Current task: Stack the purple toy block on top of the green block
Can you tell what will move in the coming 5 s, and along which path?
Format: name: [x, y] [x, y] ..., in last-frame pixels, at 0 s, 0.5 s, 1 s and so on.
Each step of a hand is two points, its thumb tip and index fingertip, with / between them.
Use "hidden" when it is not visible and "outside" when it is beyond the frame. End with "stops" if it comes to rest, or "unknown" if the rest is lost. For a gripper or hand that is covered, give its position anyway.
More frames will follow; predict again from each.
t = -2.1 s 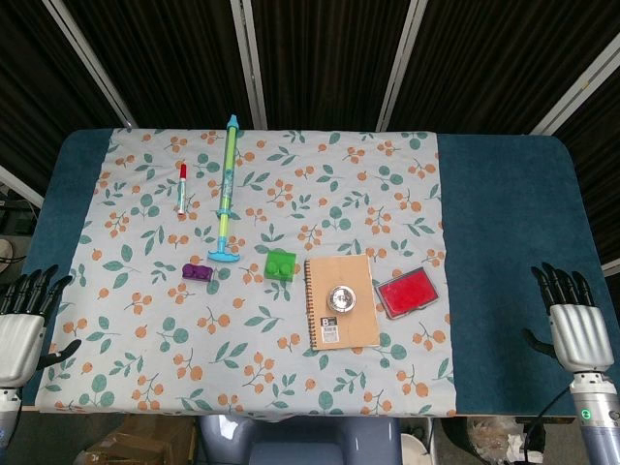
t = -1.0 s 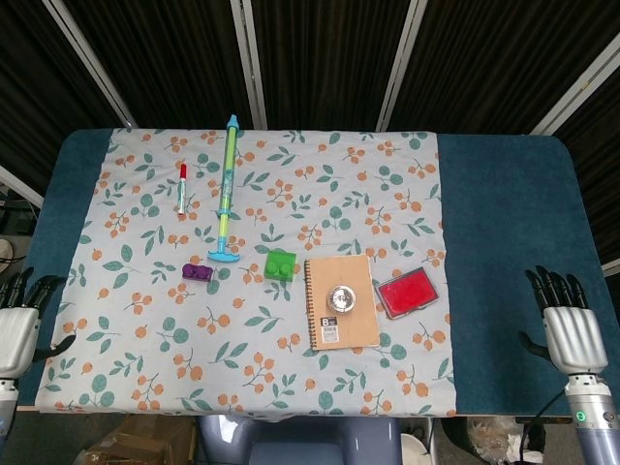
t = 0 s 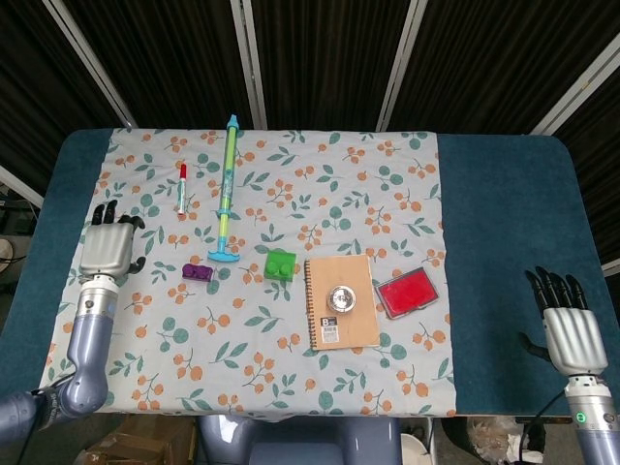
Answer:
left robot hand: [143, 259]/[143, 228] [172, 261]/[174, 236] [181, 269]/[184, 245] [190, 276]/[195, 253] [199, 283]/[203, 260] [201, 286]/[205, 264] [197, 284]/[201, 265] stops

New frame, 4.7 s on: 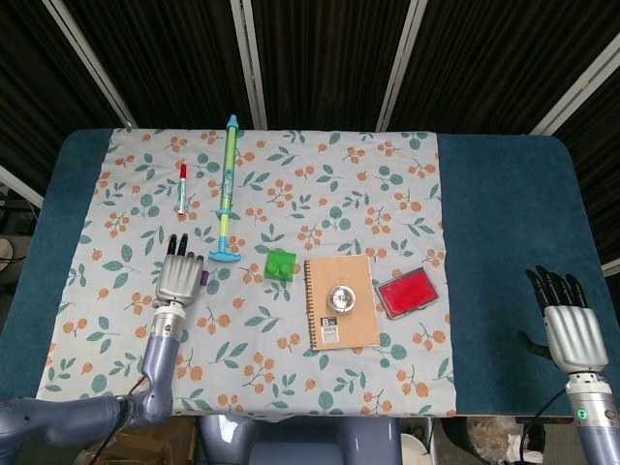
purple toy block: [194, 277] [194, 276] [193, 275] [204, 267] [224, 252] hidden hidden hidden hidden hidden hidden
left robot hand: [194, 286]/[198, 268] [194, 286]/[198, 268] [193, 284]/[197, 266] [203, 276]/[208, 258] [224, 262]/[230, 243] [247, 262]/[253, 242] [271, 269]/[277, 250] [285, 274]/[291, 256] stops

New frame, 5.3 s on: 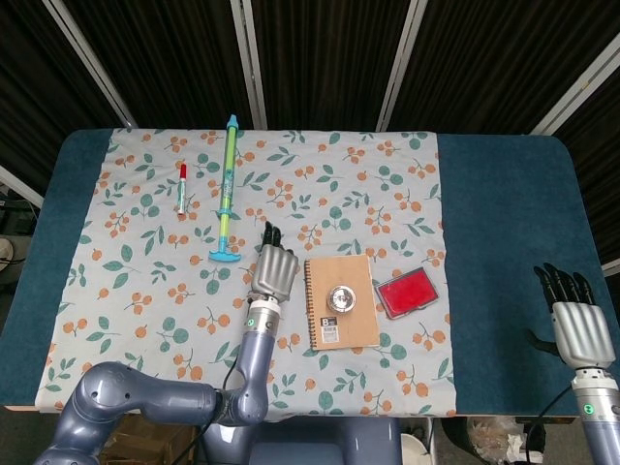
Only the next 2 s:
left robot hand: [280, 276]/[286, 259] [279, 276]/[285, 259] [282, 277]/[290, 251] [253, 279]/[264, 234] [172, 280]/[181, 221]
right robot hand: [528, 330]/[535, 267] [527, 330]/[534, 267] [524, 330]/[533, 267] [521, 331]/[527, 268] [516, 334]/[519, 271]

